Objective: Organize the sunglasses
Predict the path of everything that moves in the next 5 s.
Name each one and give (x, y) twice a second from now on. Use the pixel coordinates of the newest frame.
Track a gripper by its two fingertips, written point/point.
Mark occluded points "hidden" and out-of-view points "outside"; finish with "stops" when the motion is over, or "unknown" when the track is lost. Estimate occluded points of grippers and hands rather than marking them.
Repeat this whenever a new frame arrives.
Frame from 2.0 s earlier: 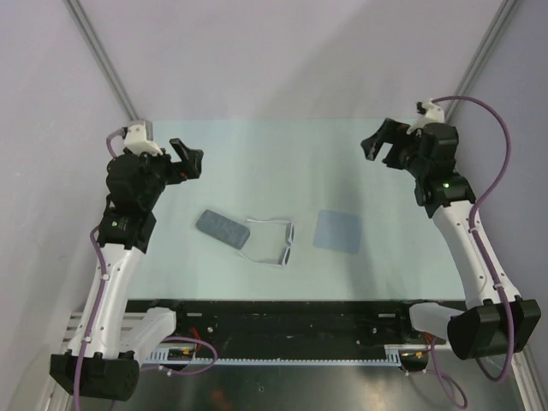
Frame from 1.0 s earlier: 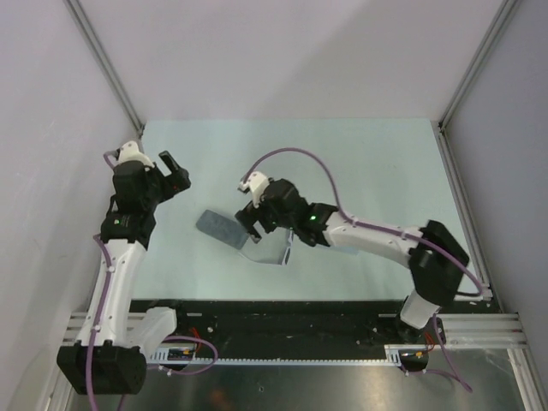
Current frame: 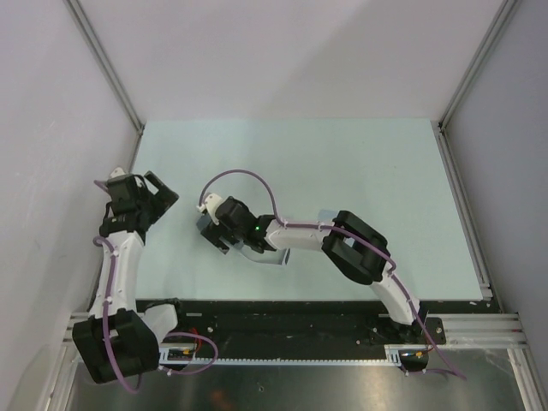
grey glasses case with green lining: (223, 229) (223, 229) (231, 202) (253, 154) (263, 128) (258, 125) (254, 129) (255, 131) (261, 133) (262, 139) (263, 143)
robot's left gripper: (154, 216)/(174, 195) (152, 218)/(171, 197) (153, 212)/(172, 191) (177, 157)/(192, 152) (224, 138)/(234, 149) (239, 122)/(245, 135) (248, 119)/(252, 132) (251, 123)/(252, 132) (256, 125)/(257, 136) (255, 132)/(256, 148) (255, 134)/(256, 153)
robot's right gripper: (219, 240)/(235, 219) (224, 239)/(236, 223) (225, 230)/(239, 216) (256, 149)/(274, 144) (265, 135)/(278, 129) (261, 133)/(269, 125) (256, 144)/(261, 134) (257, 147)/(261, 137) (266, 146)/(267, 138) (274, 149)/(269, 141) (275, 151)/(269, 142)

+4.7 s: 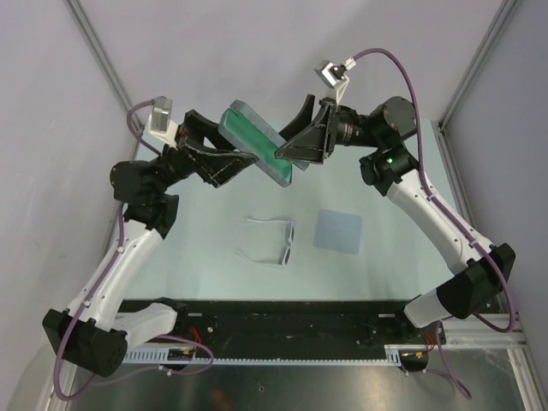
grey glasses case with green lining: (262, 142) (264, 144) (265, 145) (267, 145) (268, 140) (302, 130) (301, 151) (293, 177) (283, 193) (277, 201) (273, 206)
robot's left gripper: (255, 134)/(255, 153) (255, 136)/(256, 155) (257, 140)/(258, 160) (260, 143)/(260, 165) (260, 137)/(262, 160) (235, 134)/(244, 148) (208, 152)/(221, 152) (215, 168)/(226, 166) (218, 175)/(228, 173) (219, 180)/(229, 178) (219, 182)/(229, 180)
robot's right gripper: (275, 151)/(269, 142) (278, 149)/(271, 141) (281, 148)/(274, 141) (285, 143)/(278, 139) (287, 132)/(282, 130) (309, 119)/(314, 120) (300, 146)/(310, 146) (294, 166)/(301, 168) (284, 185)/(290, 186) (274, 199)/(280, 199) (271, 202)/(277, 203)

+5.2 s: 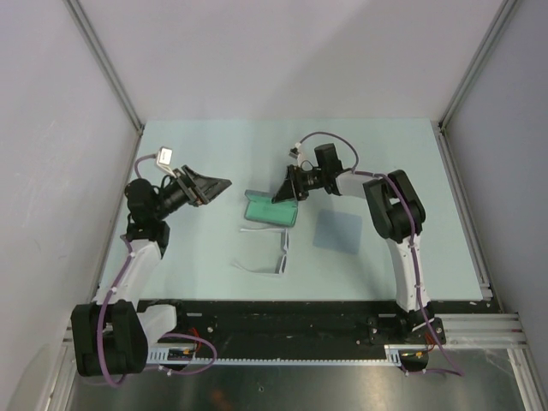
white sunglasses: (267, 252) (267, 252) (267, 252) (267, 252) (267, 252) (267, 252) (267, 252) (267, 252) (267, 252) (266, 250) (251, 246)
robot's left gripper: (219, 182)/(229, 181) (219, 182)/(229, 181) (218, 181)/(228, 181) (235, 176)/(247, 176) (285, 194)/(302, 197) (291, 231)/(310, 233) (264, 240)/(285, 245) (273, 244)/(287, 247) (281, 243)/(290, 245) (287, 242)/(287, 243) (272, 245)/(272, 245)
robot's right gripper: (273, 202)/(278, 203) (271, 207)/(281, 205) (274, 197)/(288, 192) (298, 160)/(319, 161) (341, 188)/(360, 193) (353, 213)/(372, 221) (352, 220)/(371, 227) (350, 224)/(368, 231) (351, 226)/(368, 232) stops

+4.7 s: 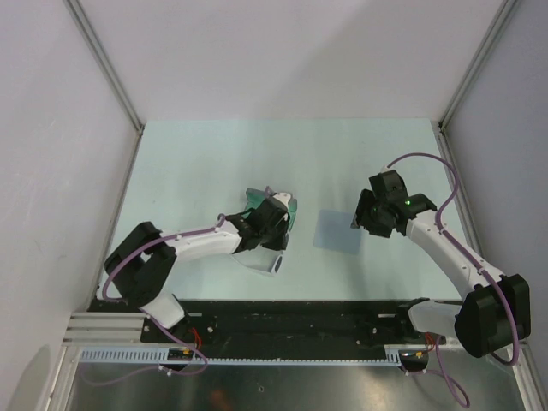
white sunglasses: (265, 249) (237, 244) (214, 242) stops
robot's left gripper: (285, 243)/(285, 243) (250, 233)/(250, 233) (224, 227)/(229, 226) (211, 225)/(230, 221) (265, 226)/(285, 228) (301, 210)/(319, 214) (315, 202)/(330, 208) (317, 203)/(328, 208) (318, 204)/(330, 210) (319, 208)/(328, 213) (321, 209)/(327, 212)
robot's right gripper: (353, 225)/(370, 231) (356, 225)/(373, 230) (357, 226)/(373, 231) (358, 224)/(377, 231) (357, 242)/(374, 249) (357, 230)/(372, 237) (359, 220)/(371, 227) (360, 217)/(372, 223) (361, 214)/(373, 219) (361, 216)/(373, 221) (360, 214)/(370, 218)

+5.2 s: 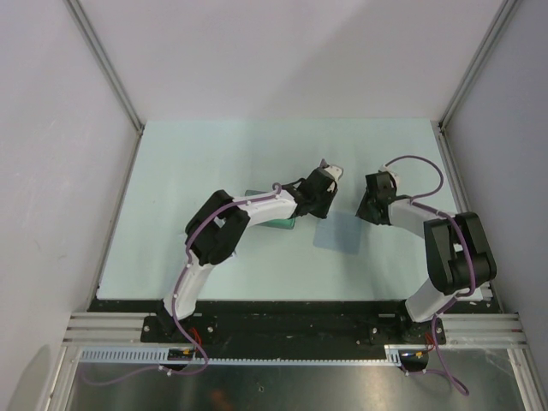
robot's left gripper: (322, 209)/(328, 212) (324, 211)/(325, 211) (325, 211)/(325, 211) (325, 211)/(325, 211) (325, 211)/(325, 211) (325, 210)/(325, 210) (323, 211)/(323, 211) (323, 217)/(323, 217) (321, 221)/(321, 221) (322, 227)/(322, 227) (321, 228)/(321, 228)
robot's right gripper: (360, 215)/(365, 217) (357, 216)/(359, 216) (356, 214)/(361, 216) (361, 216)/(361, 216) (360, 216)/(360, 216) (359, 214)/(359, 214) (360, 216)/(360, 216) (360, 220)/(360, 220) (358, 226)/(358, 226) (358, 231)/(358, 231) (355, 234)/(356, 234)

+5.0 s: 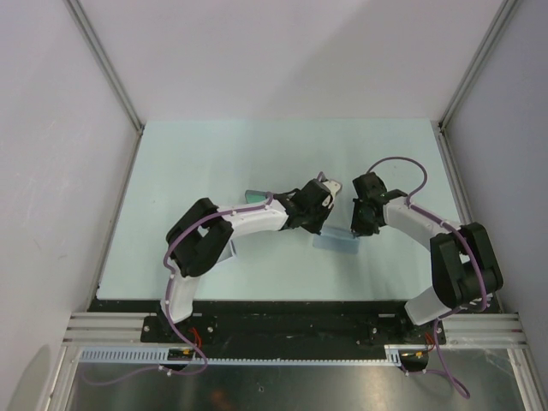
robot's right gripper: (355, 234)/(356, 234) (357, 234)/(357, 235) (356, 235)/(359, 235) (354, 231)/(359, 232) (348, 233)/(353, 235) (350, 240)/(353, 241) (342, 232)/(345, 234) (339, 231)/(341, 233) (347, 232)/(349, 233) (357, 234)/(360, 234) (360, 223)/(364, 225)

